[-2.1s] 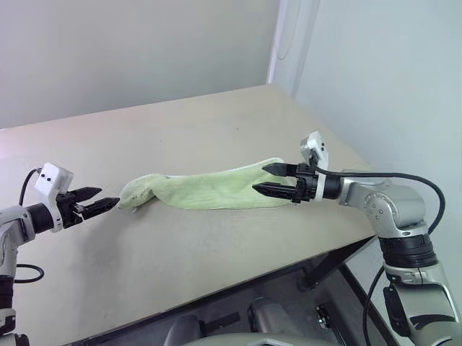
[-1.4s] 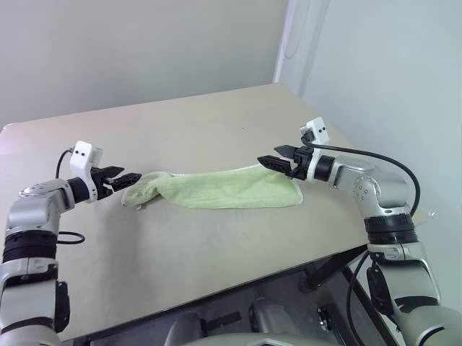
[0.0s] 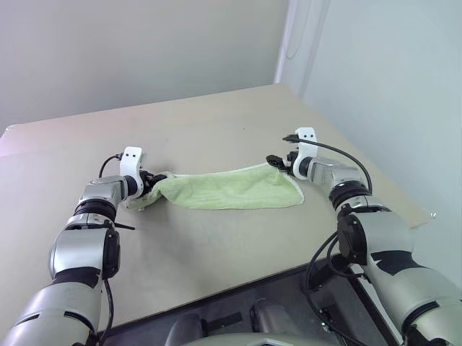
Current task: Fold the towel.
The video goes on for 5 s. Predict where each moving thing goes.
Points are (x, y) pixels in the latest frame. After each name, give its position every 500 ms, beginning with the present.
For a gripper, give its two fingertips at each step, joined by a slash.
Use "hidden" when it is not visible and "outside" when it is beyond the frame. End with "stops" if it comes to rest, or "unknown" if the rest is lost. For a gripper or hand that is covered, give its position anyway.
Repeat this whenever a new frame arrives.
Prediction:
light green towel: (217, 188) (218, 189) (204, 195) (203, 196) (204, 196) (201, 193) (196, 161) (192, 162) (191, 199) (192, 216) (193, 216)
left gripper: (167, 177)/(150, 173) (165, 178)/(160, 177) (143, 201)/(141, 200) (144, 208)/(142, 207) (143, 208)/(141, 207) (139, 197)/(137, 195) (125, 148)/(122, 147) (107, 152)/(105, 151) (108, 182)/(106, 181) (115, 189)/(112, 188) (118, 190)/(116, 189)
right gripper: (266, 158)/(287, 155) (271, 156)/(291, 154) (270, 164)/(289, 160) (250, 155)/(271, 152) (247, 160)/(262, 157) (256, 155)/(261, 153) (268, 119)/(272, 118) (269, 132)/(276, 130) (258, 192)/(268, 182) (254, 222)/(264, 206) (253, 214)/(265, 200)

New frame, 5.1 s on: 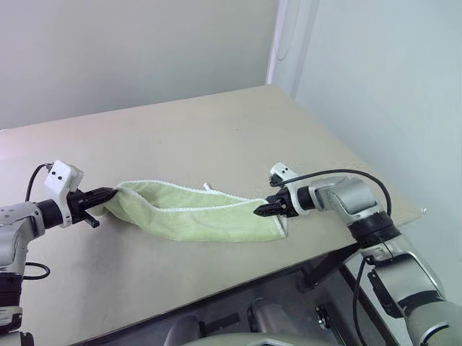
light green towel: (193, 216) (194, 216) (200, 185) (200, 130) (195, 136) (191, 185) (190, 209) (193, 206) (195, 202) stops
left gripper: (118, 190)/(116, 189) (120, 192)/(118, 191) (117, 174)/(114, 172) (114, 115)/(112, 113) (108, 126)/(106, 125) (98, 196)/(96, 194) (98, 222)/(96, 221) (112, 202)/(110, 201) (130, 184)/(123, 179) (141, 186)/(125, 173) (168, 196)/(154, 176)
right gripper: (253, 212)/(265, 199) (253, 205)/(260, 197) (265, 153)/(268, 149) (282, 82)/(285, 81) (284, 104)/(287, 101) (277, 181)/(282, 177) (280, 214)/(285, 209) (281, 197)/(286, 193) (276, 188)/(284, 183) (270, 187)/(282, 182) (279, 190)/(285, 199)

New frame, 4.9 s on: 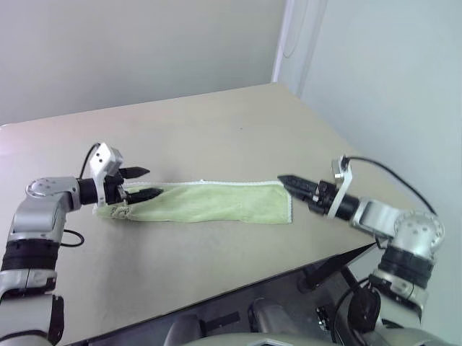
light green towel: (195, 202) (193, 202) (188, 202) (214, 200) (246, 197) (226, 199) (212, 201) (207, 202) stops
left gripper: (164, 190)/(150, 171) (179, 207)/(166, 186) (186, 206)/(173, 186) (178, 200)/(165, 181) (170, 191)/(154, 174) (169, 193)/(153, 175) (168, 193)/(151, 176) (164, 192)/(146, 176) (156, 193)/(136, 181) (144, 207)/(125, 202) (153, 202)/(143, 201)
right gripper: (277, 177)/(284, 185) (277, 212)/(283, 226) (265, 204)/(274, 220) (293, 193)/(301, 206) (331, 187)/(334, 190) (272, 181)/(275, 184) (226, 198)/(229, 198) (216, 206)/(225, 198) (219, 205)/(235, 187) (212, 202)/(230, 185) (211, 192)/(230, 175)

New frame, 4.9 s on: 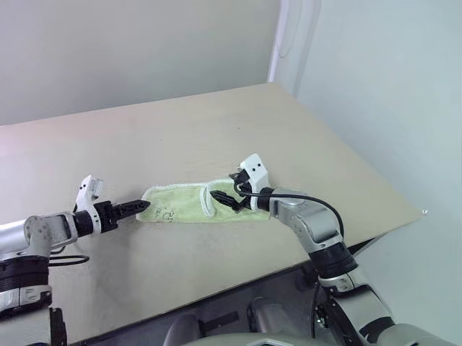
light green towel: (206, 202) (209, 202) (200, 203) (188, 205) (206, 204) (213, 205) (214, 205) (215, 205) (221, 207) stops
left gripper: (150, 203)/(140, 202) (162, 200)/(155, 200) (157, 204)/(154, 204) (148, 201)/(145, 201) (191, 195)/(188, 194) (218, 201)/(213, 196) (213, 196)/(205, 183) (200, 185)/(187, 164) (212, 202)/(199, 181) (210, 200)/(198, 180) (187, 196)/(175, 176)
right gripper: (210, 192)/(229, 175) (214, 191)/(235, 177) (219, 194)/(239, 179) (229, 196)/(246, 178) (242, 197)/(260, 181) (249, 193)/(270, 179) (246, 183)/(267, 169) (227, 178)/(247, 161) (213, 203)/(232, 187) (216, 206)/(232, 187) (215, 218)/(225, 190)

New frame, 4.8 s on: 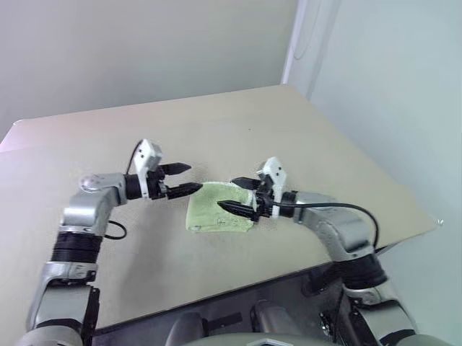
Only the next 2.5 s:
light green towel: (221, 207) (221, 207) (221, 207) (220, 199) (251, 184) (269, 184)
left gripper: (203, 185)/(191, 167) (164, 212)/(149, 190) (167, 223)/(152, 200) (171, 216)/(155, 194) (178, 214)/(163, 191) (180, 214)/(166, 192)
right gripper: (217, 203)/(231, 180) (212, 241)/(216, 205) (219, 236)/(222, 208) (224, 213)/(229, 198) (256, 187)/(260, 182) (269, 195)/(272, 187)

